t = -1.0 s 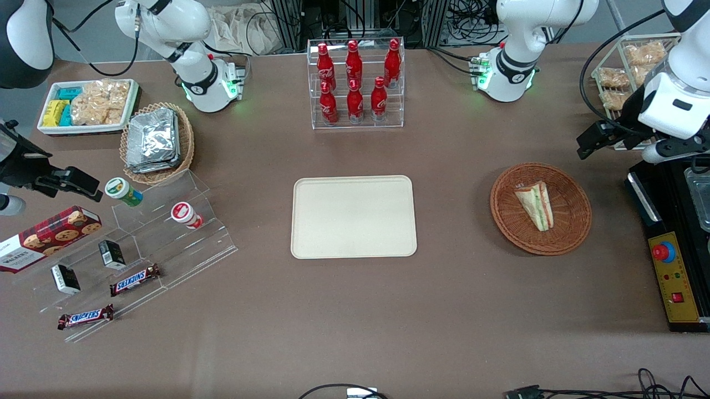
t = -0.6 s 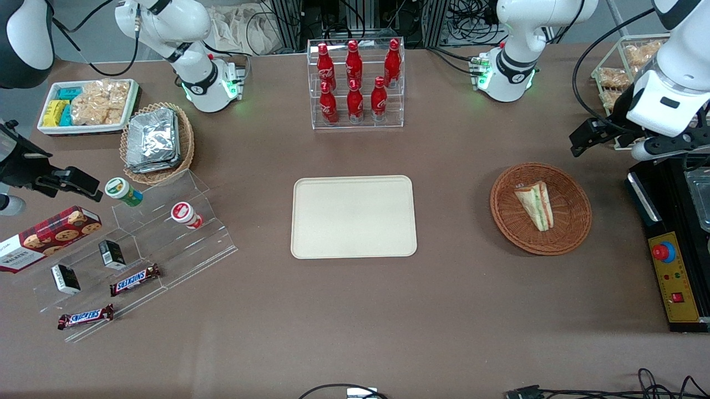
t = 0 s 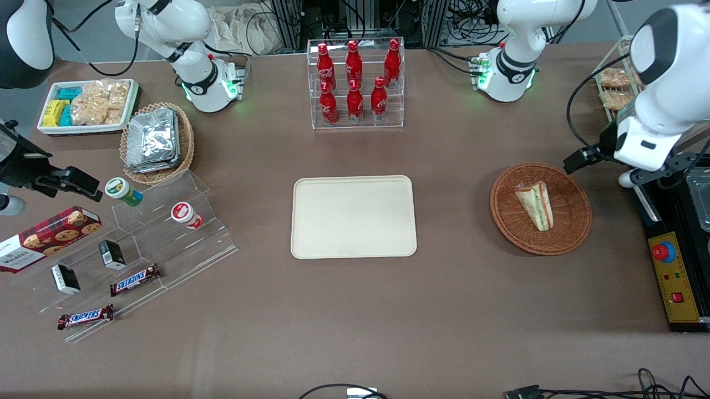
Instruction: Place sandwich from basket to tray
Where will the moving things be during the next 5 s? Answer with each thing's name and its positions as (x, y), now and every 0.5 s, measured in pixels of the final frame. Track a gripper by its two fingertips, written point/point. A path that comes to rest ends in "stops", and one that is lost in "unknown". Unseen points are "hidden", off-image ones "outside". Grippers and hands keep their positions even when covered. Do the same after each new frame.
wrapped triangular sandwich: (536, 206) (536, 206) (536, 206) (536, 206) (539, 204) (547, 197) (555, 189) (590, 164) (559, 171) (437, 169) (407, 190)
gripper: (568, 170)/(603, 157) (554, 187)/(581, 173) (539, 207)/(564, 193) (523, 212)/(546, 199) (522, 210)/(541, 200) (529, 206)/(534, 203) (542, 193)/(547, 191) (586, 162)/(592, 160) (554, 166)/(561, 165) (423, 155)/(429, 155) (400, 179)/(406, 179)

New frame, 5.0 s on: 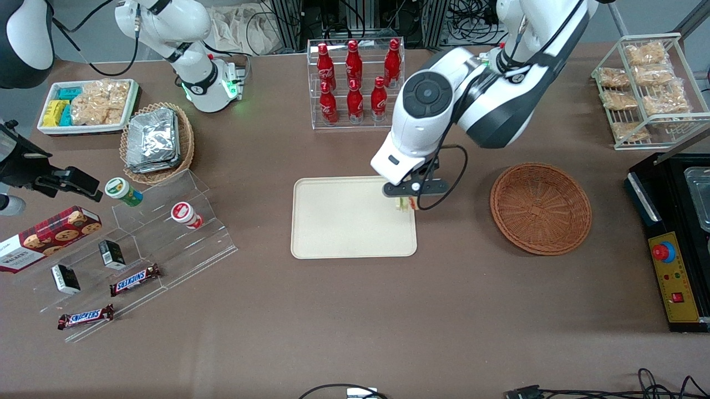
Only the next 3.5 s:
wrapped triangular sandwich: (407, 188) (398, 213) (396, 219) stops
gripper: (401, 178)/(408, 177) (396, 207)/(401, 207) (393, 215)/(398, 216) (386, 215)/(406, 215) (382, 215)/(411, 215) (405, 217)/(437, 214) (483, 193)/(522, 183) (573, 170)/(614, 162)

